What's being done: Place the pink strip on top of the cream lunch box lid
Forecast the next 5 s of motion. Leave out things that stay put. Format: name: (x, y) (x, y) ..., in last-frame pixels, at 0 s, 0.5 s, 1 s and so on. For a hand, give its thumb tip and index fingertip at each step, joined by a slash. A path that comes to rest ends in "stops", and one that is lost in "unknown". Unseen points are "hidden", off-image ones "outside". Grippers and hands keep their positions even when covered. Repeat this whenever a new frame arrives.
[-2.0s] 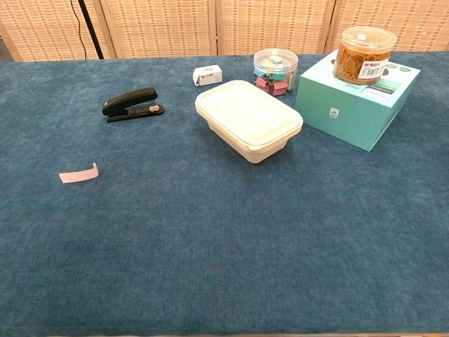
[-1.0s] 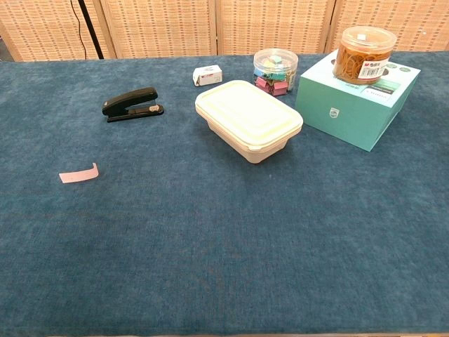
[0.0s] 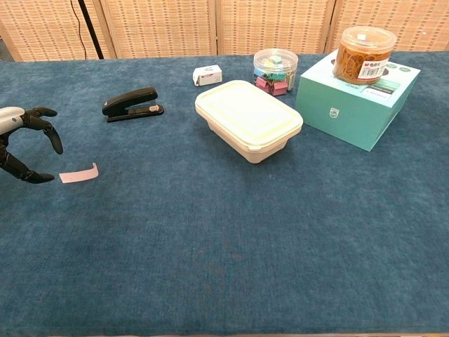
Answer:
pink paper strip: (79, 176) (79, 176) (79, 176) (80, 176) (88, 162) (103, 121) (143, 83) (196, 67) (239, 85) (250, 94) (256, 100)
left robot hand: (53, 178)/(60, 153) (65, 182)/(70, 165) (70, 182)/(74, 173) (71, 180)/(72, 175) (76, 162)/(76, 159) (89, 118)/(89, 115) (128, 75)/(129, 72) (184, 53)/(186, 51) (231, 69)/(233, 68) (243, 77)/(246, 76) (248, 83)/(251, 82)

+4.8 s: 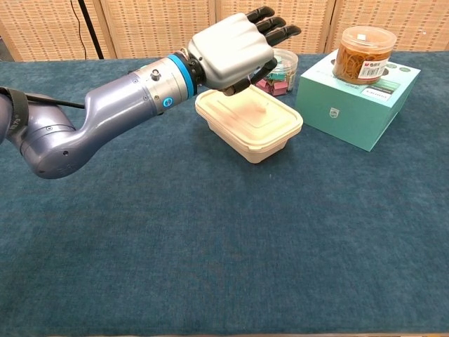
left robot hand: (250, 82)/(253, 81) (246, 85)/(249, 84) (234, 76)/(253, 46) (210, 70)/(238, 10) outside outside outside outside outside outside outside
right robot hand: outside outside outside outside outside (431, 109)/(381, 53) (382, 114)/(332, 69) (352, 113)/(301, 77) (345, 104)/(293, 71) (314, 87)/(281, 86) (282, 91)/(254, 93)

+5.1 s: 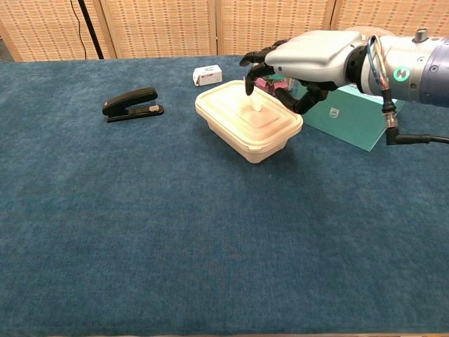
right robot hand: (276, 91)/(249, 94) (270, 89)/(250, 97) (275, 100)/(256, 108) (280, 100)/(262, 108) (282, 103)/(265, 112) (279, 98)/(262, 107) (279, 100)/(265, 110) (280, 100)/(264, 109) (280, 95)/(265, 104) (280, 100)/(265, 111) (278, 97)/(262, 106)

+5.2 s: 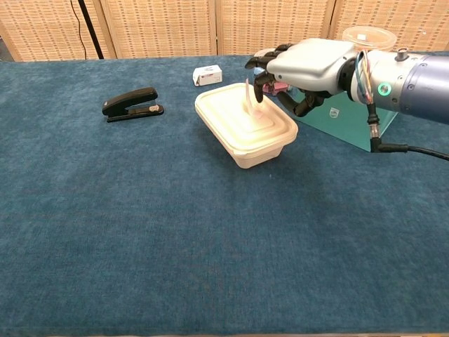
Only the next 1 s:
right robot hand: (278, 94)/(260, 101) (326, 78)/(282, 8) (423, 6)/(393, 0)

